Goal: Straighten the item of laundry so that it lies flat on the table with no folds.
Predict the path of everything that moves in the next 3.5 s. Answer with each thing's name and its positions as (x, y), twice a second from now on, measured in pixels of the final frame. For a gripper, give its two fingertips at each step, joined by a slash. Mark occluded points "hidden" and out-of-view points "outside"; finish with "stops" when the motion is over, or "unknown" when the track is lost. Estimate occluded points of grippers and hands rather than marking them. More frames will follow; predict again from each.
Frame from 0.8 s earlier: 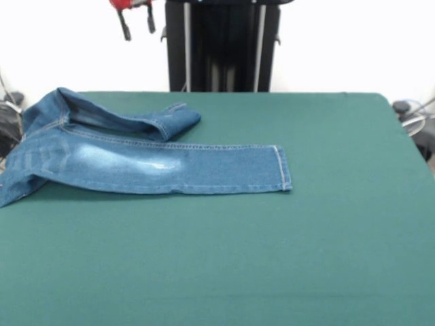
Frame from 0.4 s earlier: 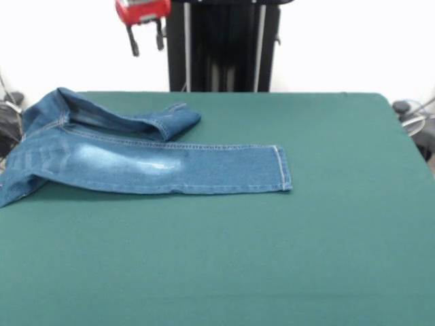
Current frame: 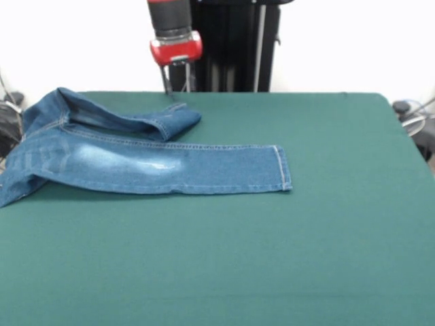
red robot gripper: (169, 94)/(194, 91) (187, 110)/(212, 108) (188, 111)/(213, 111) (188, 112)/(214, 112) (188, 112)/(214, 111) (190, 113)/(216, 113) (203, 120)/(230, 119) (214, 120)/(242, 118)

